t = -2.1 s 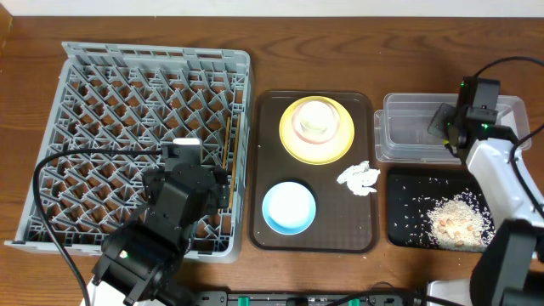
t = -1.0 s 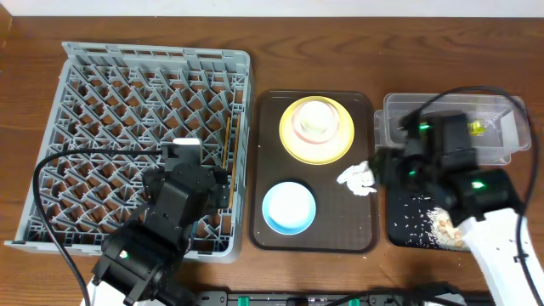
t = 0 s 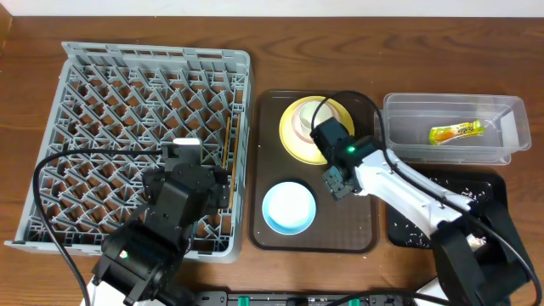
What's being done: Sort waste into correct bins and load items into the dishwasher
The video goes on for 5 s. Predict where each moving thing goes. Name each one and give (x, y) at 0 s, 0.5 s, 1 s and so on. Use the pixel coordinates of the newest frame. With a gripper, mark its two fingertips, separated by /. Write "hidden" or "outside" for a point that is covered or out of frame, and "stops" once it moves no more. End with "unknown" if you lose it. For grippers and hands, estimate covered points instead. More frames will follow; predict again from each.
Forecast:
crumpled white napkin: (360, 178) (359, 177) (359, 176) hidden hidden (441, 134) stops
robot's left gripper: (169, 168)/(216, 168) (169, 168)/(215, 168) (169, 168)/(215, 168) (169, 168)/(215, 168) (169, 168)/(215, 168) (169, 168)/(215, 168) (169, 168)/(215, 168) (169, 168)/(215, 168) (191, 162)/(236, 166) (255, 198)/(277, 203) (300, 219)/(316, 227)
robot's right gripper: (341, 184)/(366, 170) (349, 182)/(372, 169) (357, 180)/(357, 180) (396, 118)/(396, 118) (452, 122)/(453, 123) (428, 114)/(468, 130) (460, 119)/(511, 139) (454, 165)/(506, 185) (442, 199)/(493, 220) stops

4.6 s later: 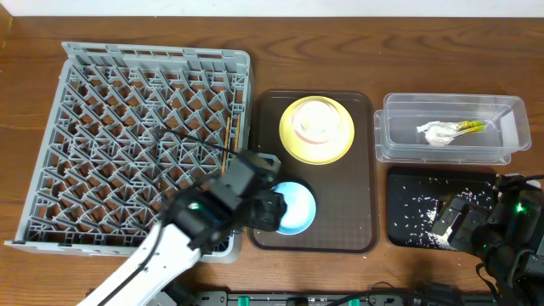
light blue bowl: (289, 207) (284, 208) (280, 209) (272, 202) (248, 163) (225, 123) (204, 91) (192, 89) (183, 89) (190, 96) (193, 99)
robot's left gripper: (263, 204)/(284, 209) (303, 220)/(319, 228) (293, 218)/(306, 225) (298, 220)/(299, 220) (304, 169)/(306, 169) (229, 57)/(229, 57) (209, 77)/(209, 76) (198, 79)/(194, 66) (170, 82)/(164, 68) (172, 86)/(165, 71) (171, 86)/(162, 68)

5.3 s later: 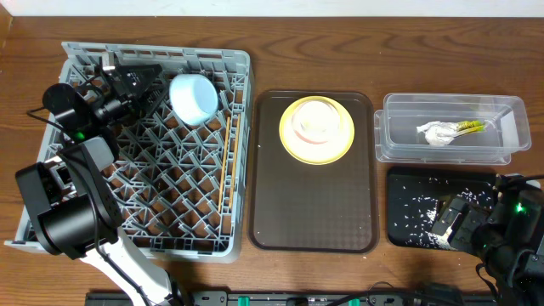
robot's left gripper: (167, 82)/(160, 66) (161, 79)/(156, 66) (149, 69)/(149, 48) (204, 95)/(235, 95) (218, 113)/(220, 113) (169, 106)/(171, 105) (193, 76)/(225, 79) (254, 88)/(271, 88) (312, 101)/(331, 107) (316, 115)/(334, 122) (316, 124)/(327, 129)

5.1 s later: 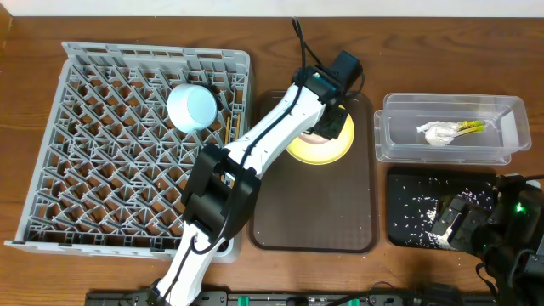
white cup: hidden hidden hidden (218, 144) (199, 169) (196, 175) (193, 181) (190, 186) (190, 186) (190, 186) (182, 186)
robot's left gripper: (316, 124)/(327, 129) (316, 128)/(317, 129) (282, 120)/(284, 121) (223, 139)/(224, 139) (191, 165)/(192, 165) (183, 190)/(183, 190) (172, 188)/(176, 180) (150, 207)/(159, 181) (151, 183)/(158, 168) (189, 166)/(190, 166) (191, 172)/(192, 172)

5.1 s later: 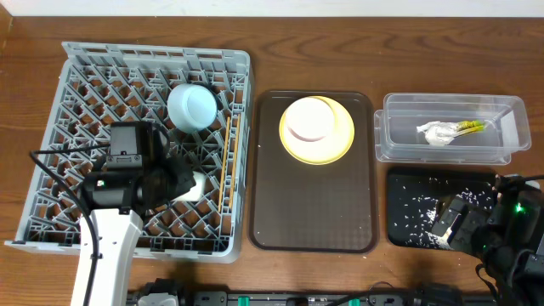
white cup: (180, 186) hidden (151, 184) (144, 186) (146, 183) (146, 189) (141, 203) (136, 217) (134, 223) stops
robot's left gripper: (184, 179)/(185, 178) (164, 187)/(166, 186) (138, 167)/(141, 165) (123, 175)/(125, 174) (109, 187)/(111, 186) (116, 179)/(117, 177) (115, 177)/(116, 176) (129, 181)/(131, 179) (128, 197)/(130, 195) (123, 234)/(145, 211) (130, 244)/(152, 212)

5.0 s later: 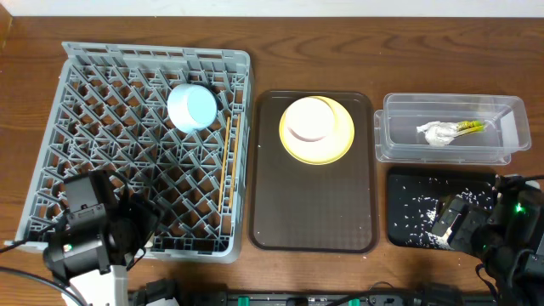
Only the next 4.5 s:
white cup: (133, 224) (142, 213) (139, 211) (144, 200) (194, 177) (209, 183) (196, 189) stops
robot's left gripper: (130, 244)/(152, 212) (133, 214)/(145, 194) (136, 205)/(137, 202) (129, 183)/(130, 182) (201, 162)/(202, 161) (209, 178)/(210, 177) (158, 209)/(185, 183) (140, 201)/(172, 177) (183, 187)/(196, 176) (208, 178)/(210, 177)

